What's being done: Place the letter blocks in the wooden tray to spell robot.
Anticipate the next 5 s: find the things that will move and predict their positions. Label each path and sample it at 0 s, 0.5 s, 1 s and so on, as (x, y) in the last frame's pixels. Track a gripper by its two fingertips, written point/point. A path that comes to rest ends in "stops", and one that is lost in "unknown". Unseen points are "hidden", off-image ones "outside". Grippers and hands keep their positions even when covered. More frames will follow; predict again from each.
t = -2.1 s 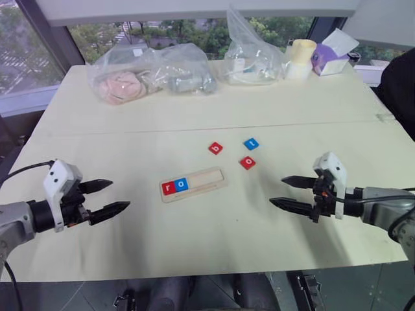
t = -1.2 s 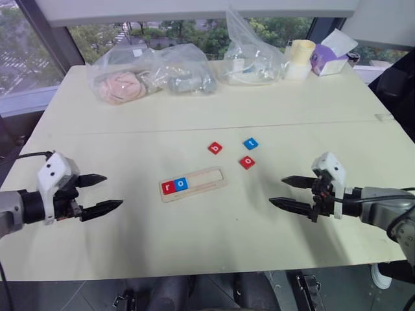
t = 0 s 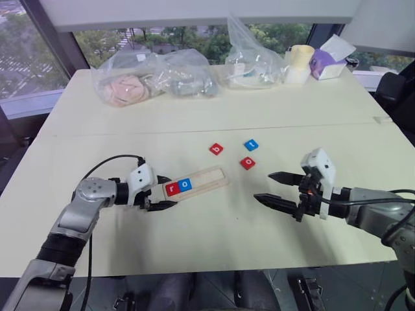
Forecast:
wooden tray: (196, 185) (199, 187) (203, 190) stops
red letter r block: (172, 189) (175, 189) (180, 190) stops
blue letter o block: (185, 185) (188, 187) (192, 188) stops
red letter b block: (216, 149) (213, 149) (210, 149) (207, 148) (207, 148) (218, 149) (270, 154) (276, 181) (275, 183) stops
red letter o block: (247, 163) (245, 163) (242, 162) (239, 161) hidden hidden (239, 161) stops
blue letter t block: (251, 145) (248, 145) (245, 144) stops
left gripper: (172, 180)/(178, 203) (174, 180)/(178, 204) (176, 181)/(179, 206) (165, 173)/(170, 197) (151, 162)/(168, 179) (154, 159)/(174, 176) (182, 162)/(198, 185) (196, 177)/(210, 205) (194, 180)/(206, 210) (172, 197)/(176, 233) (160, 204)/(165, 239)
right gripper: (268, 176)/(254, 196) (261, 168)/(246, 188) (253, 158)/(236, 178) (234, 143)/(216, 161) (212, 140)/(199, 157) (220, 142)/(212, 152) (271, 147)/(263, 157) (279, 172)/(269, 179) (282, 161)/(265, 170) (281, 167)/(275, 192) (273, 171)/(272, 194)

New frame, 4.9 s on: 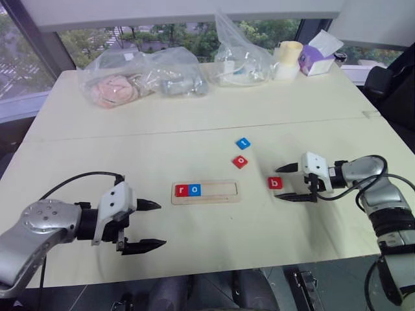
red letter b block: (275, 183) (263, 178) (208, 178) (204, 182) (204, 184) stops
red letter o block: (240, 162) (237, 161) hidden hidden hidden hidden (235, 160) (235, 159) (254, 155) (267, 189) (268, 190)
left gripper: (161, 207)/(167, 242) (155, 196)/(160, 230) (155, 186)/(167, 217) (157, 188)/(169, 218) (160, 188)/(172, 219) (169, 180)/(183, 210) (179, 172)/(193, 201) (180, 172)/(197, 197) (180, 172)/(195, 198) (189, 173)/(198, 203) (174, 179)/(182, 207)
right gripper: (275, 170)/(274, 196) (264, 172)/(261, 185) (209, 171)/(206, 185) (206, 174)/(203, 189) (209, 174)/(205, 188) (226, 165)/(216, 178) (244, 155)/(226, 168) (243, 154)/(229, 162) (257, 150)/(248, 159) (268, 183)/(259, 190) (285, 155)/(259, 161)

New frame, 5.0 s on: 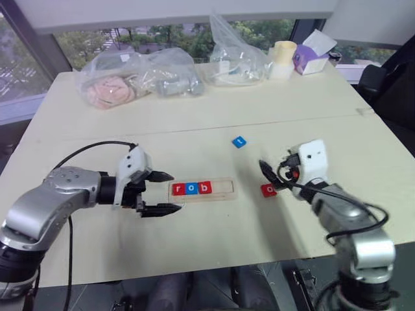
red letter o block: (268, 190) (268, 190) (261, 187) (230, 174) (222, 181) (217, 183) (213, 185) stops
blue letter t block: (239, 142) (239, 142) (239, 142) (238, 142) (237, 141) (237, 141) (237, 141) (236, 142) (236, 142) (237, 139) (252, 141)
left gripper: (174, 179)/(182, 207) (167, 194)/(171, 228) (162, 197)/(168, 232) (160, 196)/(167, 230) (162, 195)/(170, 228) (164, 194)/(172, 226) (165, 185)/(174, 216) (163, 167)/(176, 195) (161, 149)/(178, 174) (161, 148)/(178, 173) (170, 159)/(185, 186)
right gripper: (285, 155)/(259, 161) (275, 176)/(274, 204) (261, 180)/(261, 196) (232, 167)/(231, 181) (224, 174)/(223, 188) (219, 175)/(217, 190) (221, 168)/(216, 182) (235, 144)/(222, 159) (248, 121)/(228, 135) (240, 133)/(228, 144) (253, 135)/(244, 141)

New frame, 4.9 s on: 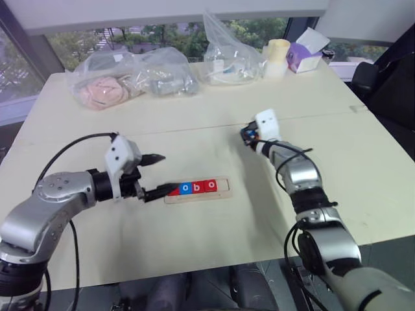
blue letter t block: (250, 134) (260, 166) (261, 176) (257, 176) (256, 176) (249, 171) (226, 178) (220, 182) (227, 184) stops
left gripper: (165, 157)/(181, 184) (191, 164)/(201, 194) (192, 172)/(200, 203) (179, 185)/(187, 218) (172, 189)/(182, 222) (164, 189)/(176, 221) (152, 188)/(161, 218) (153, 189)/(163, 219) (156, 190)/(167, 220) stops
right gripper: (250, 128)/(242, 135) (262, 161)/(252, 167) (279, 128)/(254, 141) (272, 157)/(267, 182) (258, 168)/(261, 192) (251, 164)/(250, 180) (228, 170)/(228, 185) (222, 175)/(222, 189) (229, 177)/(228, 190) (224, 171)/(224, 193) (235, 158)/(231, 184)

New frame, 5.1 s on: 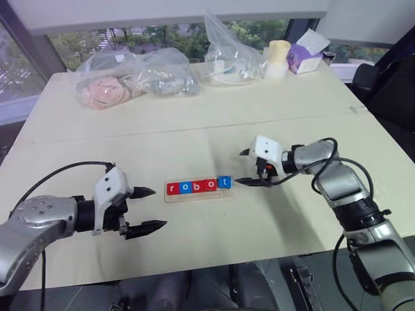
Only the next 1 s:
right gripper: (239, 154)/(234, 180) (232, 155)/(227, 180) (233, 144)/(226, 169)

